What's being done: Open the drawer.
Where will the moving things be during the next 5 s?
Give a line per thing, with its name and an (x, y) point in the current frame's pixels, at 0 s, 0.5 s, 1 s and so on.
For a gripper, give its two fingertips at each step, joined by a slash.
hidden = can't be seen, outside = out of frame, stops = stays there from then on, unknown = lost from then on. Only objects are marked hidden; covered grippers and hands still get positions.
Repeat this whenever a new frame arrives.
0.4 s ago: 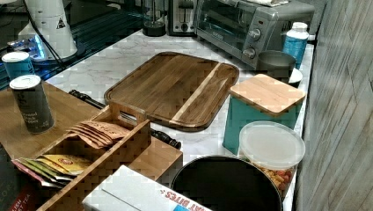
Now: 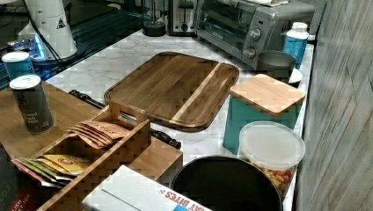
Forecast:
wooden drawer with black handle: (83, 149) (83, 149) (83, 149) (83, 149) (83, 149) (83, 149) (83, 149) (83, 149) (83, 149) (86, 147) (99, 138)
black robot gripper: outside outside (171, 55)/(196, 49) (161, 65)/(189, 57) (145, 81)/(176, 71) (130, 96)/(165, 85) (123, 107)/(160, 101) (116, 118)/(154, 117) (115, 124)/(152, 124) (118, 122)/(153, 121) (131, 114)/(164, 112)

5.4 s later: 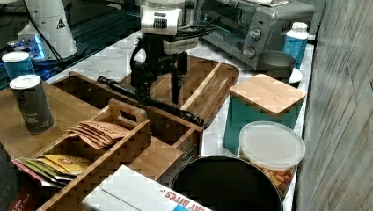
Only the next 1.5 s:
wooden drawer with black handle: (111, 129) (131, 115) (138, 109) (142, 107)
black robot gripper: (144, 107)/(175, 103) (162, 94)/(190, 91) (169, 88)/(195, 86) (173, 86)/(198, 84)

